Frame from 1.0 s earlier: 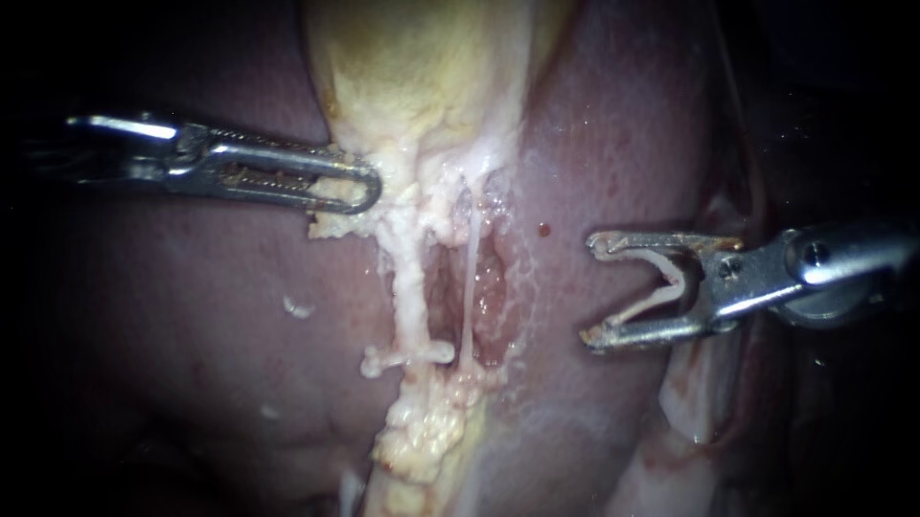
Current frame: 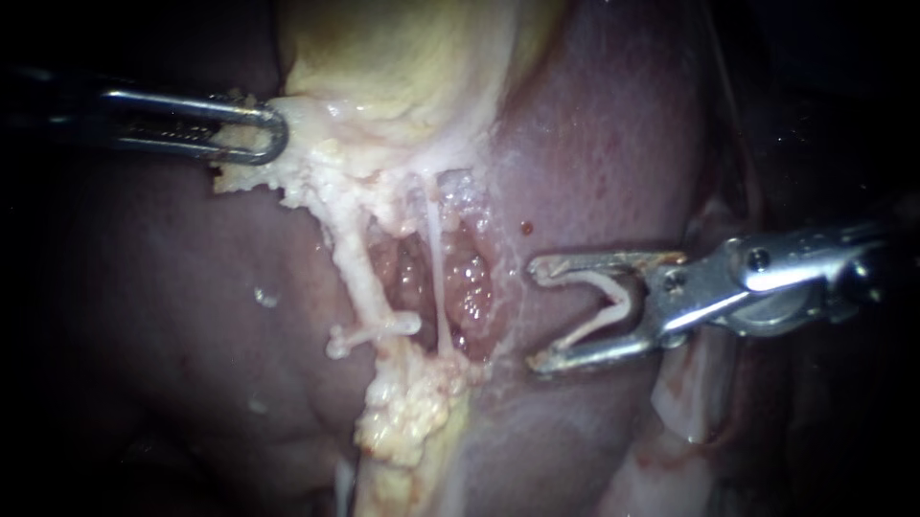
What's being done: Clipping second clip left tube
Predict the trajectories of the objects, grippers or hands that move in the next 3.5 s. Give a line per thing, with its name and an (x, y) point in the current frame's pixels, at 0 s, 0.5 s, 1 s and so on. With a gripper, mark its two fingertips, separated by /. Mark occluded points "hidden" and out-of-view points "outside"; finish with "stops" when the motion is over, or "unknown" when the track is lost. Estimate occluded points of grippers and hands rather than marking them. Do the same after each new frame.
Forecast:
white V-shaped surgical clip: (586, 310) (490, 333) (460, 307) (429, 316) (386, 326) (361, 362) (367, 390) (361, 385)
white locked surgical clip: (374, 333) (377, 335) (378, 335) (377, 336) (372, 339) (365, 362) (364, 387) (364, 391)
thick white duct: (364, 284) (367, 286) (368, 287) (366, 287) (359, 286) (352, 299) (354, 317) (355, 319)
left gripper: (286, 134)/(280, 142) (292, 136)/(286, 145) (296, 138)/(290, 146) (297, 139)/(292, 148) (300, 141)/(294, 150) (300, 148)/(295, 157) stops
right gripper: (530, 267)/(528, 365) (438, 302)/(438, 386) (411, 280)/(414, 356) (376, 287)/(385, 369) (328, 298)/(341, 379) (300, 332)/(313, 415) (307, 368)/(313, 433) (306, 376)/(305, 406)

